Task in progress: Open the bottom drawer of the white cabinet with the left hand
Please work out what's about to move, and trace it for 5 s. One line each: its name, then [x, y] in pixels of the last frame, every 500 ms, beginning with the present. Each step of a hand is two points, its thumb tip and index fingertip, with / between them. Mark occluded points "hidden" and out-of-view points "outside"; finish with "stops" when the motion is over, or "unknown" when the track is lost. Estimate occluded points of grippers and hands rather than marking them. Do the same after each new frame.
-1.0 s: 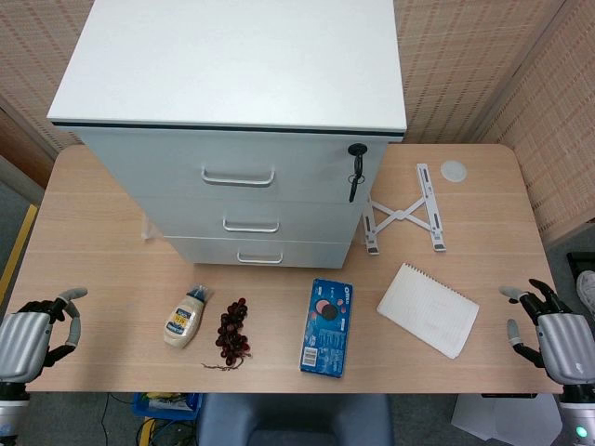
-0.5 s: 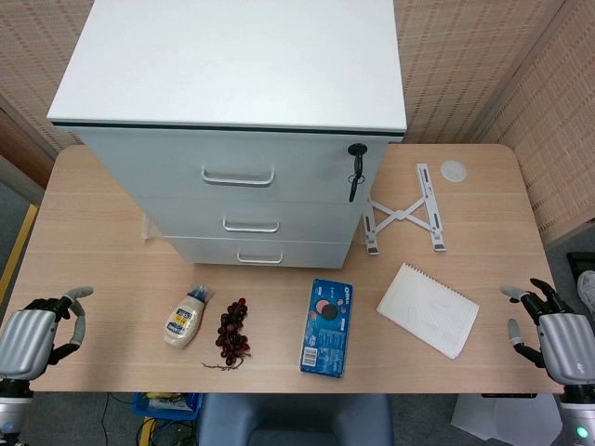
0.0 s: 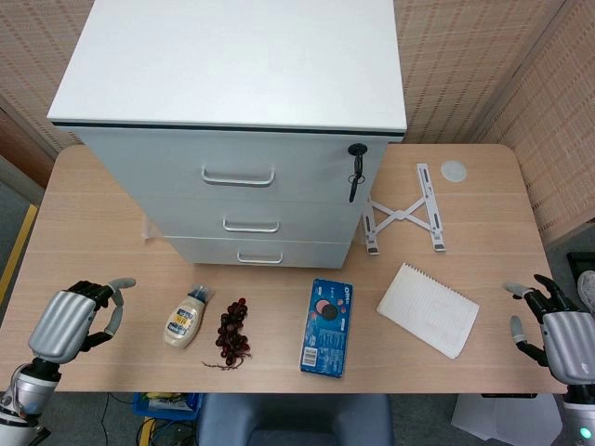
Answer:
white cabinet drawer with handle: [258, 253] [258, 253] [258, 253] [258, 253] [258, 253] [258, 253] [258, 256] [258, 260] [258, 263] [257, 265] [257, 268]
left robot hand: [116, 293]/[135, 282] [184, 305]/[205, 282] [215, 295]/[238, 268] [229, 287]/[252, 261] [240, 282]/[260, 258] [244, 280]/[265, 257] [242, 284]/[262, 261] [235, 293]/[256, 271] [230, 299]/[252, 276] [226, 305]/[249, 282] [223, 312]/[245, 290]

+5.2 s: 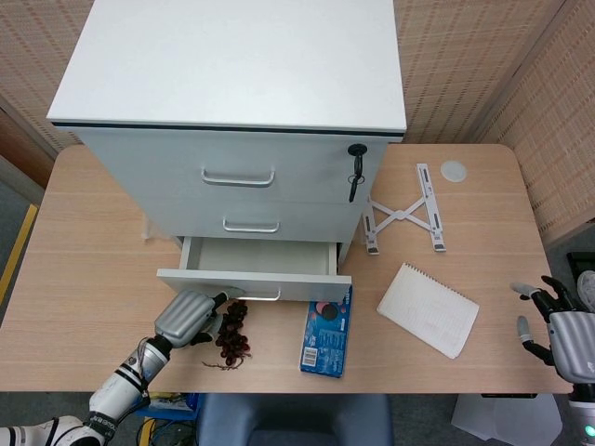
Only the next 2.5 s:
left robot hand: [221, 315]/[244, 293] [218, 323]/[241, 301] [216, 331]/[240, 309] [215, 336]/[240, 313] [211, 333]/[232, 311] [194, 320]/[205, 308]

